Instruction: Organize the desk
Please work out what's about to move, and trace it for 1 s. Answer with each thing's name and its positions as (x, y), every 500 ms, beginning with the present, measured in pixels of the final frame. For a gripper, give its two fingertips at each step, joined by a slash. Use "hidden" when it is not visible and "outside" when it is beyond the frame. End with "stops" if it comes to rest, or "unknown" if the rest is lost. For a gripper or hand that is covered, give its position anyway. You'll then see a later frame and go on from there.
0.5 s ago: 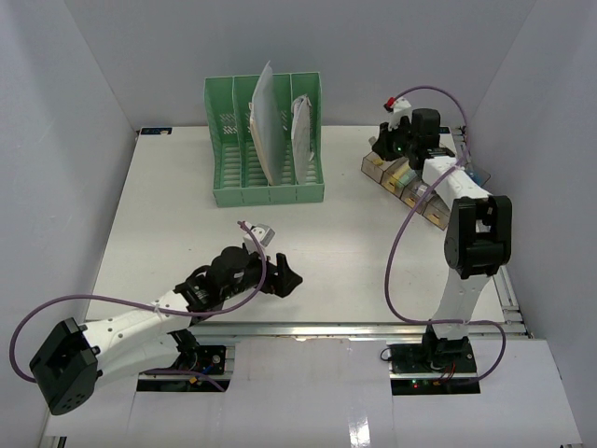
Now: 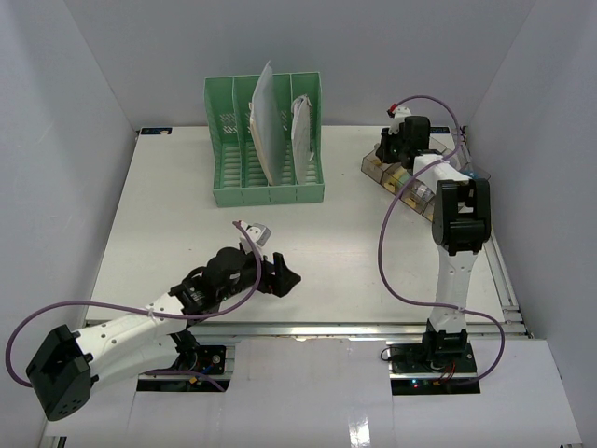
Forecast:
robot's left gripper: (277, 267)/(300, 277) (274, 263)/(298, 274) (259, 244)/(284, 257)
robot's right gripper: (378, 153)/(382, 152) (372, 162)/(396, 155) (396, 213)/(425, 197)

